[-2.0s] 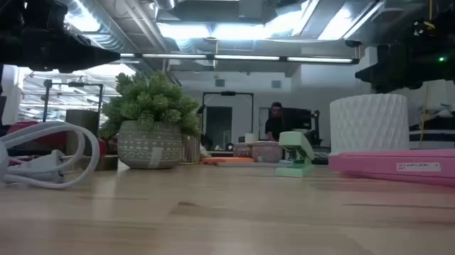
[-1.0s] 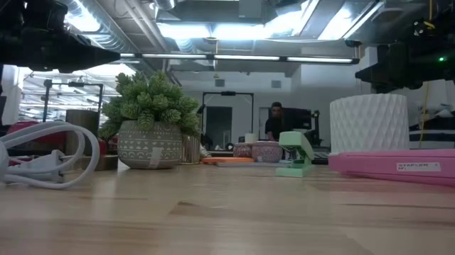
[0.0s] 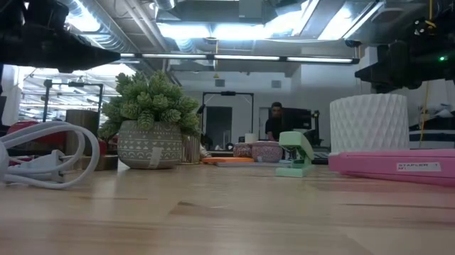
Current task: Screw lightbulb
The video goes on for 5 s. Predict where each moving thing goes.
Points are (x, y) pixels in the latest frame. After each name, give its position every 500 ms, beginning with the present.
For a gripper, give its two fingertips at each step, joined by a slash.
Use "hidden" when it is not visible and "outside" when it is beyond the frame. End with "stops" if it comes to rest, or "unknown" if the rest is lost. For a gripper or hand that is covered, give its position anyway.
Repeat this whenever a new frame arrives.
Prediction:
robot's left gripper: (121, 59)/(121, 59) (120, 23)/(120, 23) (119, 14)/(119, 14) outside outside (142, 20)/outside (80, 69)/(79, 53) (78, 108)/(76, 98) (86, 95)/(86, 87) (93, 101)/(93, 94) (86, 128)/(86, 125)
robot's right gripper: (353, 75)/(359, 78) (352, 72)/(357, 77) (355, 60)/(352, 67) (355, 56)/(352, 63) (356, 51)/(352, 59) (358, 47)/(353, 58) (361, 43)/(354, 56) (361, 42)/(354, 56) (361, 42)/(354, 56) (361, 44)/(354, 57) (361, 47)/(354, 60)

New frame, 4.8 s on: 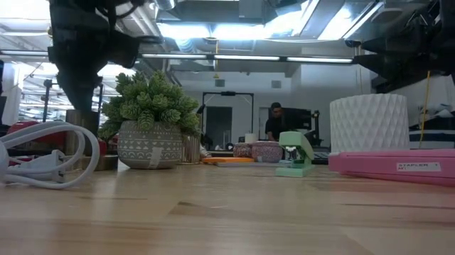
brass lamp base: (82, 142) (80, 139) (120, 115) (220, 85) (210, 122) (200, 132) (205, 140) (210, 147) stops
white power cord with switch and plug: (39, 156) (35, 159) (38, 167) (70, 177) (99, 182) (106, 185) stops
robot's left gripper: (87, 118)/(87, 113) (86, 130)/(86, 127) (97, 96)/(96, 93) (211, 50)/(211, 48) (208, 108)/(209, 107) (197, 108)/(200, 106) (215, 115)/(222, 108) (249, 74)/(257, 61) (224, 25)/(228, 14) (193, 56)/(196, 49) (173, 67)/(176, 61)
robot's right gripper: (361, 47)/(354, 60) (361, 47)/(354, 60) (360, 47)/(353, 60) (360, 47)/(354, 60) (360, 48)/(353, 61) (360, 51)/(353, 64) (360, 53)/(353, 65) (371, 6)/(361, 24) outside (280, 9)/(289, 18) (233, 84)/(243, 92)

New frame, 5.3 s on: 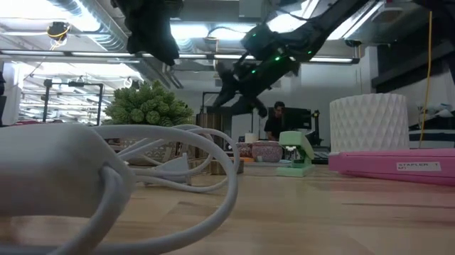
succulent in patterned gray pot: (148, 124) (148, 124) (148, 124) (148, 124) (147, 124) (143, 124) (140, 124) stops
ribbed gold pot: (183, 147) (183, 147) (183, 147) (179, 147) (172, 147) (161, 147) (156, 147) stops
white light bulb: hidden hidden hidden hidden hidden (192, 151) (185, 151) (181, 151) (179, 151) stops
robot's left gripper: (172, 65)/(176, 59) (172, 63)/(176, 57) (172, 63)/(175, 56) (171, 61)/(175, 55) (169, 51)/(172, 43) (167, 48)/(170, 40) (160, 54)/(163, 47) stops
robot's right gripper: (213, 106)/(222, 114) (208, 117)/(219, 124) (200, 139)/(212, 145) (213, 149)/(226, 153) (200, 136)/(212, 142) (168, 122)/(181, 129) (183, 120)/(196, 125) (188, 142)/(201, 145) (188, 150)/(201, 152) (191, 149)/(194, 150) (189, 150)/(190, 150)

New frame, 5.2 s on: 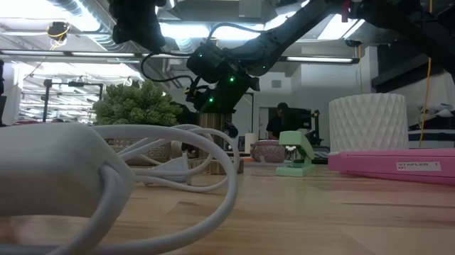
robot's left gripper: (160, 54)/(163, 48) (160, 54)/(163, 48) (160, 54)/(163, 48) (159, 55)/(163, 48) (159, 55)/(163, 48) (157, 50)/(160, 43) (158, 49)/(162, 42) (185, 39)/(191, 34) (204, 80)/(210, 77) (173, 118)/(179, 117) (171, 121)/(181, 118)
robot's right gripper: (183, 148)/(188, 149) (175, 147)/(188, 150) (175, 145)/(188, 149) (177, 149)/(190, 151) (182, 151)/(186, 152) (194, 165)/(194, 165) (195, 132)/(196, 132) (210, 65)/(211, 65) (265, 13)/(266, 13) (293, 18)/(294, 18) (287, 21)/(288, 21)

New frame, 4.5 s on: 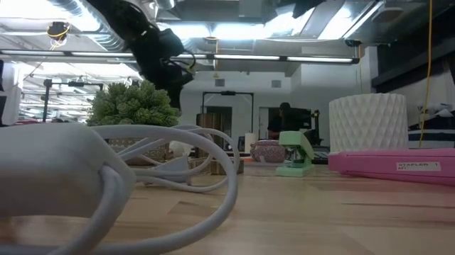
white light bulb: (180, 151) (180, 151) (180, 151) (180, 150) (181, 145) (182, 137) (185, 110) (192, 51) (193, 9) (190, 1) (201, 15)
robot's left gripper: (173, 118)/(179, 117) (171, 121)/(181, 118) (168, 144)/(181, 142) (171, 158)/(183, 156) (173, 156)/(183, 155) (177, 155)/(185, 154) (187, 119)/(194, 115) (193, 63)/(199, 55) (191, 14)/(195, 4) (190, 3)/outside (198, 28)/(203, 14)
robot's right gripper: (293, 18)/(294, 18) (287, 21)/(288, 21) (287, 21)/(287, 21) (287, 21)/(287, 21) (288, 22)/(289, 22) (288, 22)/(289, 22) (296, 12)/(296, 12) (305, 1)/(305, 1) outside outside outside

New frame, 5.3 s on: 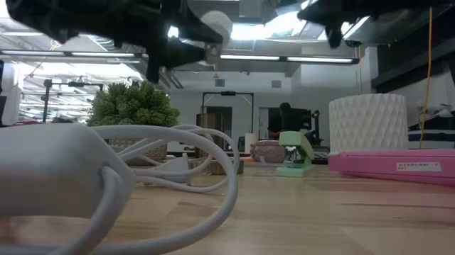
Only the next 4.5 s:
white light bulb: (215, 35) (203, 48) (206, 69) (209, 85) (213, 92) stops
robot's left gripper: (215, 54)/(222, 41) (201, 69)/(210, 55) (204, 90)/(215, 79) (207, 103)/(219, 95) (207, 114)/(219, 107) (207, 116)/(218, 109) (207, 117)/(219, 112) stops
robot's right gripper: (296, 16)/(296, 17) (260, 42)/(260, 43) (245, 51)/(245, 52) (244, 49)/(244, 50) (242, 57)/(242, 58) (216, 60)/(216, 61) (206, 63)/(207, 65) (207, 60)/(207, 61) (197, 61)/(197, 63) (204, 89)/(204, 90)

